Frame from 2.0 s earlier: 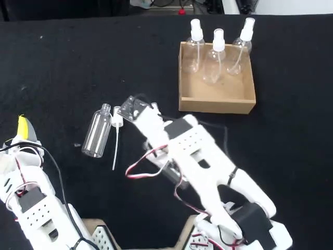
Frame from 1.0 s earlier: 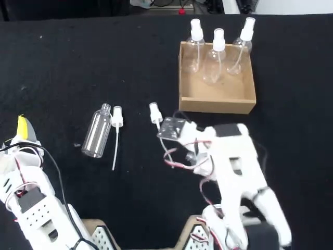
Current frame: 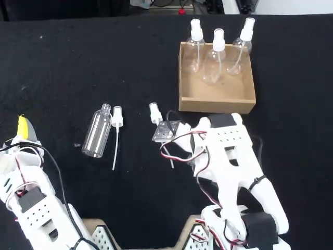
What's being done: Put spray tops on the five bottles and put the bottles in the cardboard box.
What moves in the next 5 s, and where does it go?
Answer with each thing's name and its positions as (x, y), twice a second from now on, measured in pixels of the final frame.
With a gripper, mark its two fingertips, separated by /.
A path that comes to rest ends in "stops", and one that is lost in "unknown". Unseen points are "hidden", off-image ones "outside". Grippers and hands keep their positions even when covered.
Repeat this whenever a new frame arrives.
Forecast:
clear plastic bottle: (212, 173) (212, 174) (196, 167) (198, 169) (202, 171) (202, 170) (201, 170) (198, 169) (195, 169) stops
right gripper: (203, 180)/(216, 161) (203, 181)/(216, 162) (189, 174)/(200, 155) (192, 178)/(201, 158) (195, 179)/(204, 159) (195, 179)/(204, 159) (194, 178)/(203, 158) (190, 177)/(201, 158) (186, 176)/(198, 158) stops

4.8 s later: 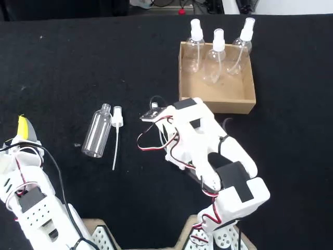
clear plastic bottle: (195, 169) (195, 169) (194, 134) (167, 130) (171, 130) (179, 129) (190, 128) (207, 125) stops
white spray top with tube: (160, 132) (160, 132) (160, 132) (160, 132) (160, 132) (160, 132) (160, 132) (160, 132) (160, 132) (150, 132) (140, 132)
left gripper: (0, 136)/(21, 116) (0, 139)/(20, 114) (24, 128)/(49, 110) (59, 127)/(83, 116) (77, 127)/(101, 121) (94, 114)/(118, 112) (117, 104)/(140, 104) (144, 102)/(169, 102) (147, 107)/(168, 106) (144, 107)/(161, 105) (142, 106)/(153, 105)
right gripper: (186, 176)/(198, 158) (186, 176)/(198, 158) (178, 136)/(197, 117) (148, 131)/(170, 107) (151, 125)/(177, 105) (160, 123)/(187, 106) (171, 120)/(200, 107) (189, 113)/(220, 106) stops

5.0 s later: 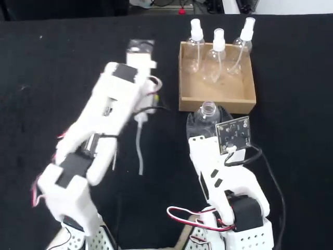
clear plastic bottle: (207, 125) (188, 128) (163, 133) (164, 134) (164, 134) (164, 134) (164, 134) (167, 132) (180, 121) (194, 111) (204, 98)
white spray top with tube: (140, 132) (114, 119) (127, 91) (138, 95) (148, 98) (157, 103) (160, 113) (165, 118) (181, 108) (197, 98) (208, 86)
left gripper: (142, 106)/(153, 105) (107, 78)/(121, 77) (110, 62)/(129, 62) (123, 67)/(142, 69) (136, 72)/(155, 75) (147, 76)/(167, 82) (150, 80)/(176, 90) (149, 85)/(179, 97) (128, 95)/(156, 103) (107, 105)/(133, 108) (92, 112)/(117, 111)
right gripper: (189, 113)/(220, 106) (171, 119)/(200, 109) (145, 128)/(171, 110) (145, 128)/(170, 111) (145, 129)/(170, 111) (145, 129)/(169, 111) (145, 129)/(169, 111) (148, 127)/(173, 110) (163, 113)/(191, 100) (178, 100)/(209, 90) (189, 86)/(221, 79)

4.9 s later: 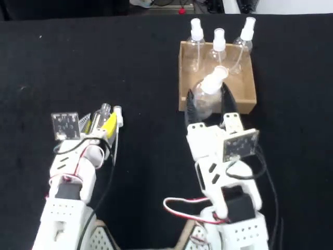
clear plastic bottle: (204, 102) (200, 83) (197, 72) (197, 72) (197, 73) (195, 80) (194, 81) (194, 84) (194, 84) (195, 84) (198, 84)
white spray top with tube: (209, 90) (201, 69) (198, 57) (197, 57) (197, 59) (194, 66) (194, 68) (195, 70) (195, 70) (195, 70) (200, 70)
left gripper: (91, 113)/(115, 112) (99, 108)/(124, 109) (105, 107)/(130, 108) stops
right gripper: (190, 89)/(223, 82) (184, 72)/(214, 66) (183, 63)/(209, 58) (183, 62)/(208, 57) (183, 61)/(209, 56) (181, 68)/(205, 63) (181, 69)/(205, 65) (182, 72)/(205, 68) (182, 72)/(205, 68) (181, 73)/(207, 69) (181, 76)/(217, 73)

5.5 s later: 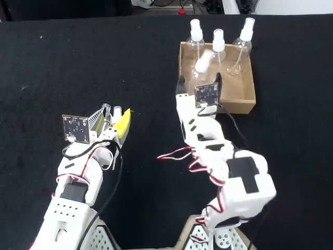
white spray top with tube: (117, 134) (117, 134) (117, 134) (117, 134) (117, 134) (117, 134) (116, 134) (114, 134) (113, 134) (111, 134) (109, 135)
left gripper: (105, 107)/(130, 108) (105, 107)/(130, 108) (105, 107)/(130, 108) (88, 110)/(112, 108) (42, 107)/(67, 96) (13, 119)/(31, 100) (1, 123)/(17, 102) stops
right gripper: (182, 75)/(219, 72) (187, 76)/(226, 73) (193, 82)/(235, 82) (176, 106)/(217, 97) (130, 127)/(165, 110) (100, 130)/(132, 123) (88, 130)/(117, 128) (86, 129)/(114, 128) (85, 128)/(112, 129) (83, 131)/(110, 131) (81, 135)/(109, 133)

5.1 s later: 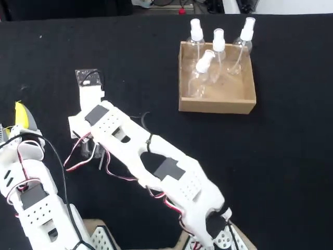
clear plastic bottle: (93, 132) (92, 133) (95, 134) (98, 134) (137, 143) (200, 158) (263, 173) (281, 174) (282, 172) (281, 170) hidden
white spray top with tube: (108, 135) (115, 135) (119, 134) stops
left gripper: (1, 123)/(17, 102) (0, 124)/(16, 102) (0, 124)/(16, 103) (0, 124)/(16, 103) (3, 122)/(19, 101) (18, 120)/(35, 101) (69, 115)/(92, 106) (85, 114)/(109, 109) stops
right gripper: (81, 136)/(108, 133) (81, 139)/(105, 133) (84, 139)/(106, 133) (87, 139)/(109, 131) (126, 148)/(147, 139) (188, 162)/(209, 152) (252, 173)/(274, 168) (270, 176)/(291, 167) (270, 174)/(292, 164) (268, 172)/(291, 162) (270, 173)/(295, 163)

